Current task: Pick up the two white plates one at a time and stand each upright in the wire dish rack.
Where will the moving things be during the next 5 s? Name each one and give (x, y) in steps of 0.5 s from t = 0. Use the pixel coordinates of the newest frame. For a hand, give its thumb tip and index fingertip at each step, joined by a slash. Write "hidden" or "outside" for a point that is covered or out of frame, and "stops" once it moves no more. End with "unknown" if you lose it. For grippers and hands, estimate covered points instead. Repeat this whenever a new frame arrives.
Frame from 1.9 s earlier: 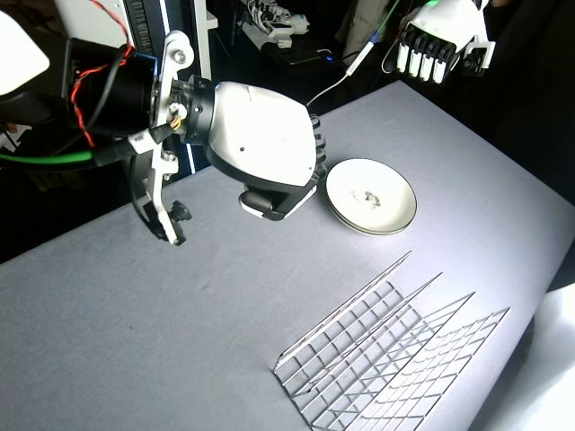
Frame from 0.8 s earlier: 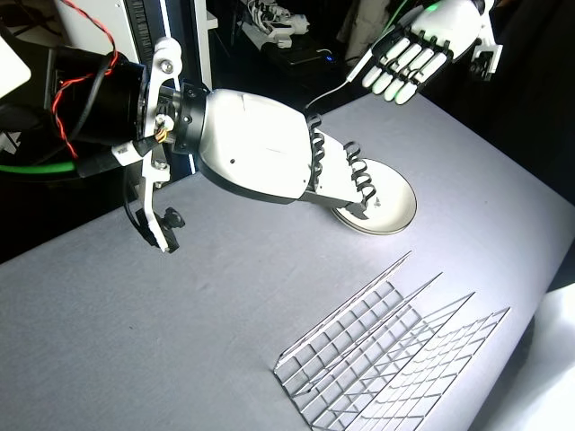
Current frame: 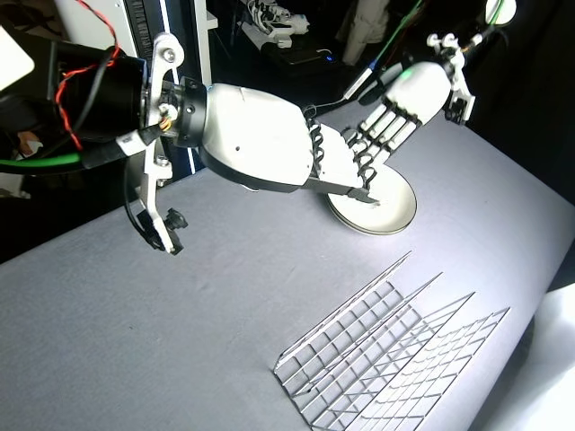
white plate: (371, 196) (371, 196) (371, 196) (371, 196) (371, 196) (362, 197) stops
left robot hand: (269, 178)/(362, 167) (268, 188)/(356, 143) (261, 187)/(350, 142) (260, 192)/(348, 146) (262, 195)/(346, 154) (264, 197)/(347, 159) (271, 210)/(346, 175) (279, 224)/(347, 191) (296, 232)/(357, 200) (312, 223)/(359, 198) (327, 215)/(361, 197)
right robot hand: (362, 101)/(347, 147) (368, 119)/(362, 168) (376, 130)/(371, 178) (380, 134)/(373, 180) (378, 137)/(373, 182) (365, 147)/(362, 190) (358, 151)/(355, 197) stops

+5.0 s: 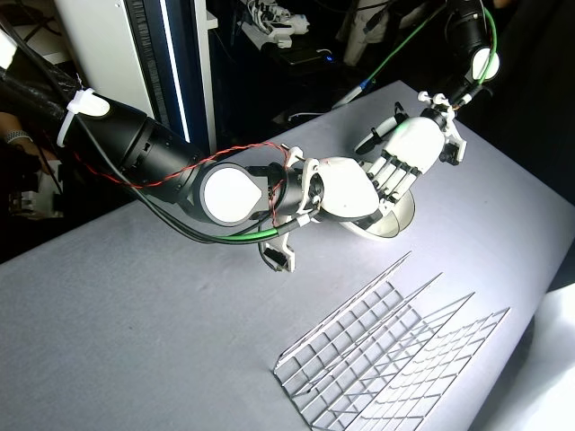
white plate: (360, 199) (358, 198) (350, 195) (355, 190) (363, 180) (371, 161) (387, 152) (411, 145) (434, 161) (433, 199) (425, 254)
left robot hand: (329, 214)/(361, 197) (330, 210)/(362, 194) (331, 205)/(361, 187) (337, 189)/(368, 171) (344, 174)/(378, 158) (354, 154)/(390, 141) (369, 145)/(406, 134) (392, 137)/(432, 128) (412, 151)/(458, 143) (411, 188)/(459, 183) (403, 232)/(452, 245)
right robot hand: (358, 152)/(357, 197) (366, 138)/(369, 180) (389, 111)/(402, 160) (404, 95)/(427, 142) (408, 95)/(433, 141) (410, 94)/(436, 142) (418, 92)/(442, 146) (420, 92)/(444, 147) (420, 92)/(444, 147) (417, 95)/(441, 148) (411, 101)/(434, 150)

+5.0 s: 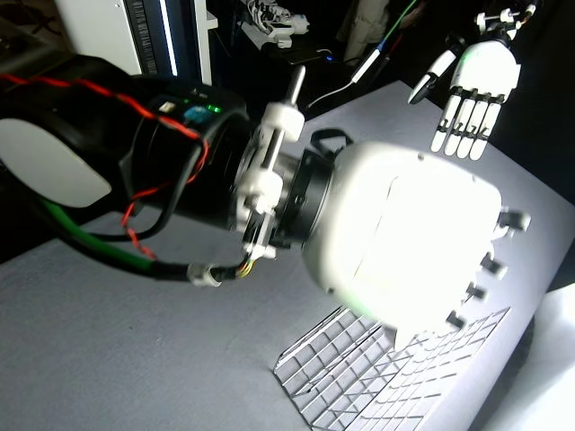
white plate: (425, 254) (417, 291) (409, 319) (395, 341) (380, 354) stops
left robot hand: (403, 232)/(452, 245) (395, 268)/(443, 283) (389, 301)/(435, 316) (374, 323)/(418, 344) (358, 337)/(401, 360) (366, 323)/(432, 362) (380, 297)/(503, 333) (375, 225)/(518, 219) (348, 193)/(463, 142) (316, 193)/(402, 149) (308, 195)/(385, 156)
right robot hand: (411, 101)/(434, 150) (407, 101)/(429, 150) (408, 101)/(431, 150) (398, 104)/(416, 154) (378, 109)/(393, 159) (365, 118)/(377, 170) (362, 126)/(375, 178) (364, 128)/(376, 180) (367, 128)/(379, 180) (375, 132)/(388, 187) (368, 134)/(385, 188)

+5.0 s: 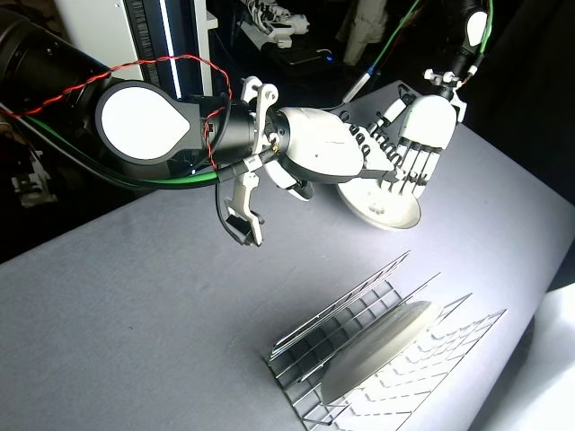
left robot hand: (308, 195)/(385, 156) (305, 198)/(375, 165) (312, 214)/(375, 186) (324, 214)/(383, 188) (338, 218)/(384, 193) (350, 210)/(380, 191) (352, 206)/(375, 187) (350, 206)/(373, 188) (334, 215)/(375, 194) (327, 219)/(389, 192) (332, 214)/(404, 184)

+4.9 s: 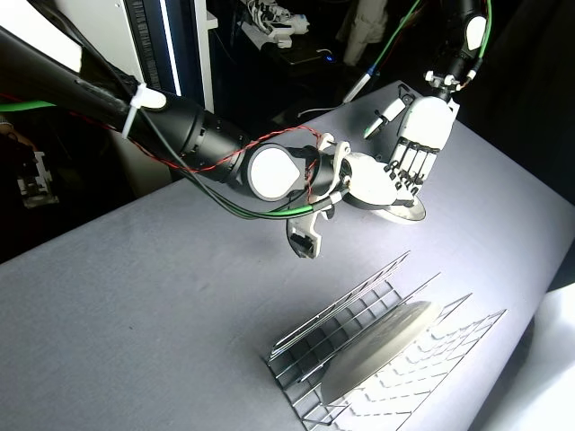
white plate: (386, 190) (387, 190) (387, 190) (387, 191) (383, 192) (372, 190) (367, 180) (384, 165) (405, 174) (426, 184) (442, 195)
left robot hand: (331, 215)/(404, 185) (337, 208)/(403, 182) (351, 209)/(403, 189) (369, 203)/(392, 187) (365, 201)/(387, 188) (356, 196)/(380, 184) (350, 175)/(382, 166) (367, 159)/(402, 153) (386, 166)/(424, 164) (406, 173)/(446, 175) (421, 182)/(463, 188)
right robot hand: (365, 136)/(385, 188) (364, 136)/(385, 188) (364, 136)/(385, 188) (370, 135)/(393, 187) (395, 129)/(426, 183) (404, 125)/(436, 177) (402, 125)/(429, 177) (396, 125)/(421, 176) stops

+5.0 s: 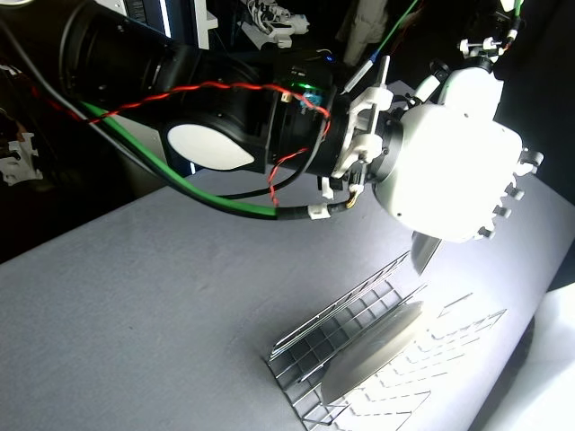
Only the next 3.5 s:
white plate: (442, 195) (424, 233) (414, 269) (408, 274) (403, 279) stops
left robot hand: (421, 182)/(463, 188) (405, 220)/(442, 230) (394, 252)/(432, 264) (387, 254)/(443, 261) (380, 257)/(454, 257) (376, 239)/(454, 231) (373, 207)/(448, 191) (371, 188)/(444, 166)
right robot hand: (396, 125)/(421, 176) (396, 125)/(422, 176) (396, 125)/(422, 177) (395, 125)/(421, 176) (395, 125)/(421, 176) (388, 119)/(413, 171) (377, 109)/(400, 162) (370, 103)/(392, 156)

